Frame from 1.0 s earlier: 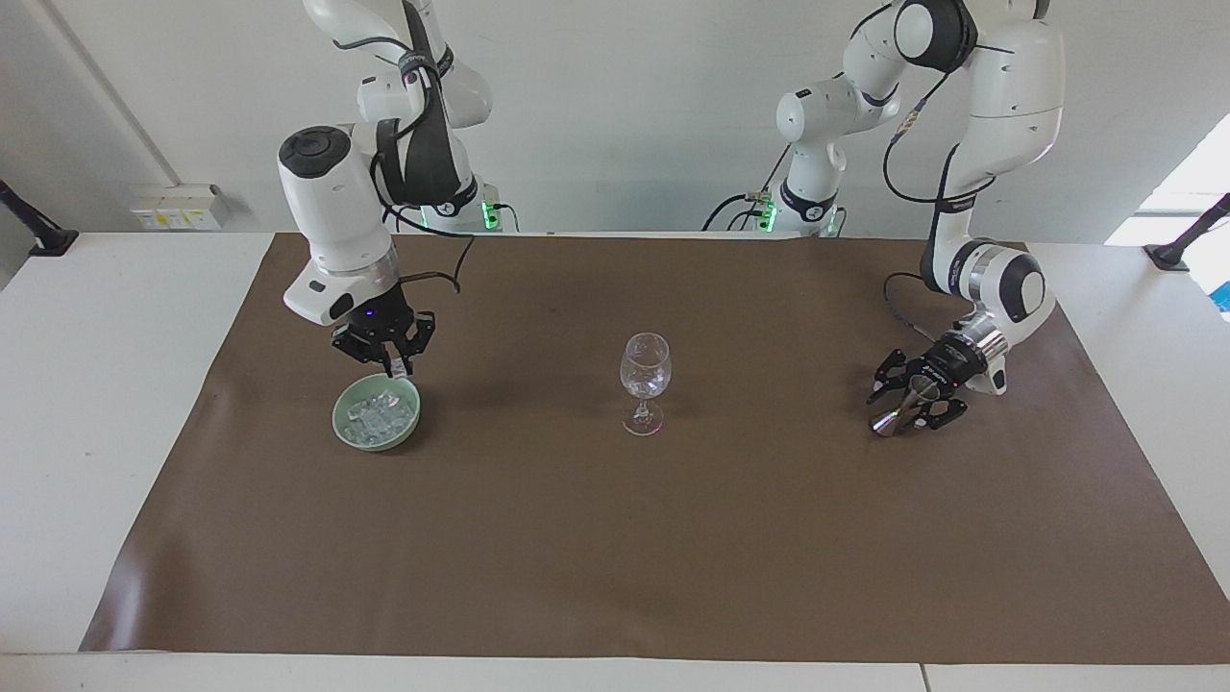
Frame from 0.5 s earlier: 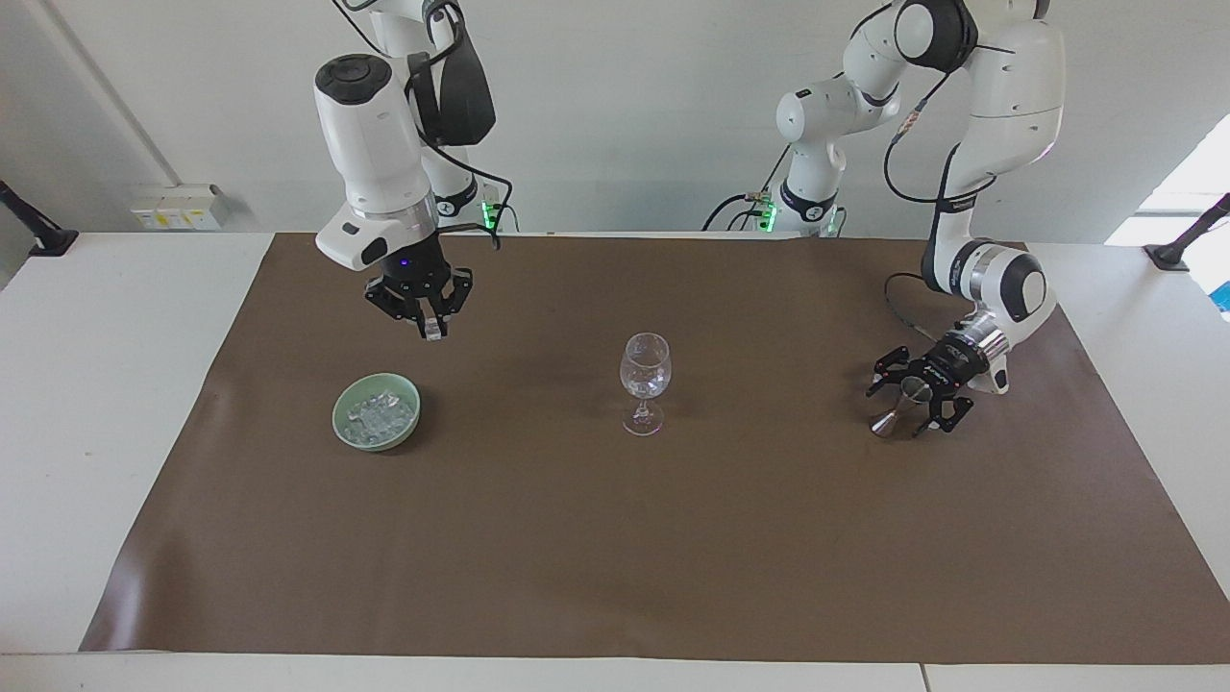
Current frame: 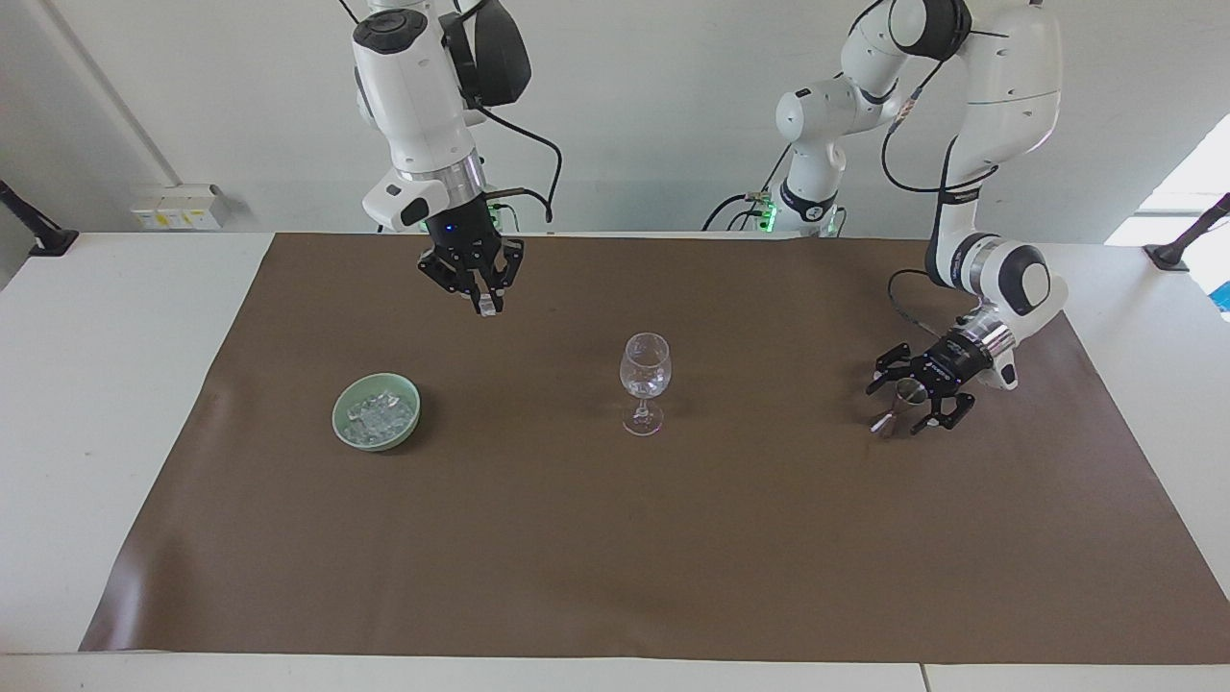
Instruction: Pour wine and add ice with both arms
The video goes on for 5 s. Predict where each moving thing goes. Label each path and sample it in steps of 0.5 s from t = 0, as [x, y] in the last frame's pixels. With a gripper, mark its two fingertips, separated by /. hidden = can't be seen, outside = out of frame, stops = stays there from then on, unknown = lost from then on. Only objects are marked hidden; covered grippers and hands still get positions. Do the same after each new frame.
clear ice cube: [486, 306] [569, 319] [627, 333] [641, 338] [648, 341] [647, 363] [646, 379] stops
robot's left gripper: [915, 432]/[873, 395] [916, 420]/[880, 384] [937, 415]/[909, 380] [985, 415]/[968, 382] [1026, 393]/[1015, 367] [1050, 344]/[1058, 324] [1008, 298]/[1047, 282] [1007, 261]/[1064, 253] [987, 253]/[1050, 249] [949, 262]/[1011, 261] [939, 262]/[1000, 263]
robot's right gripper: [483, 310]/[498, 309] [567, 324]/[580, 324] [622, 337]/[635, 337] [642, 343]/[655, 343] [645, 345]/[658, 345] [643, 345]/[659, 345] [629, 342]/[674, 339] [565, 344]/[624, 344] [496, 326]/[558, 327] [456, 300]/[520, 303] [391, 262]/[458, 266]

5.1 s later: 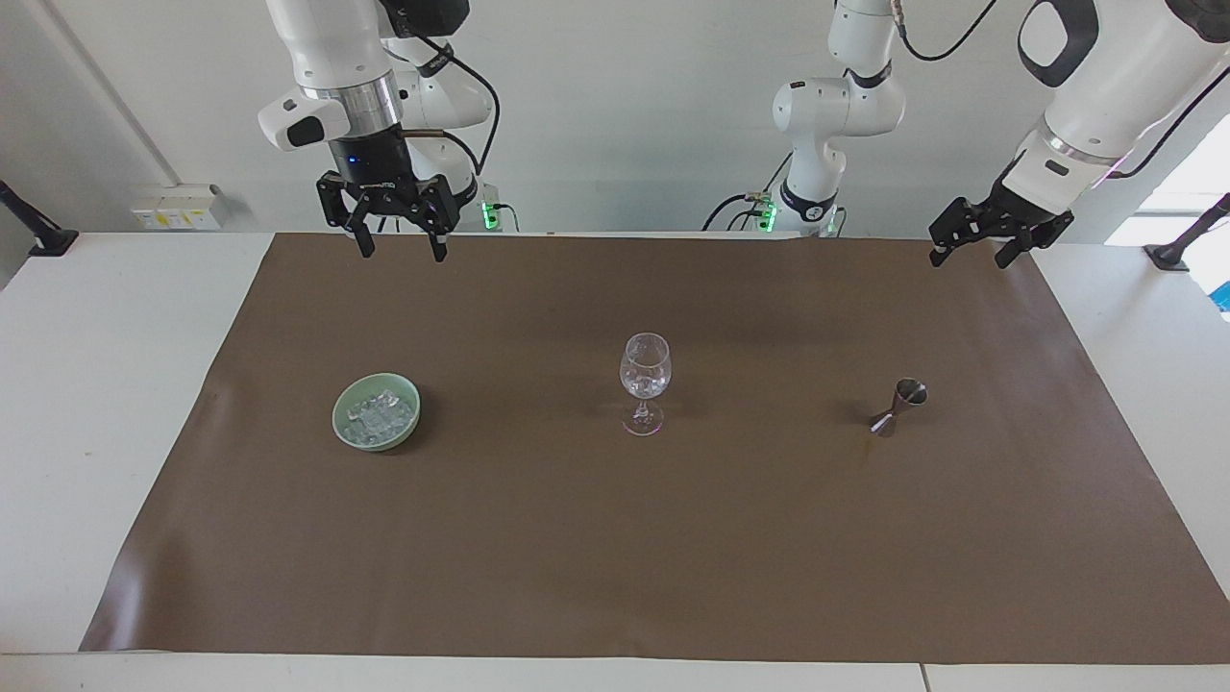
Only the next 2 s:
robot's right gripper: [372, 253]/[439, 257] [332, 243]/[398, 248] [302, 241]/[368, 247] stops

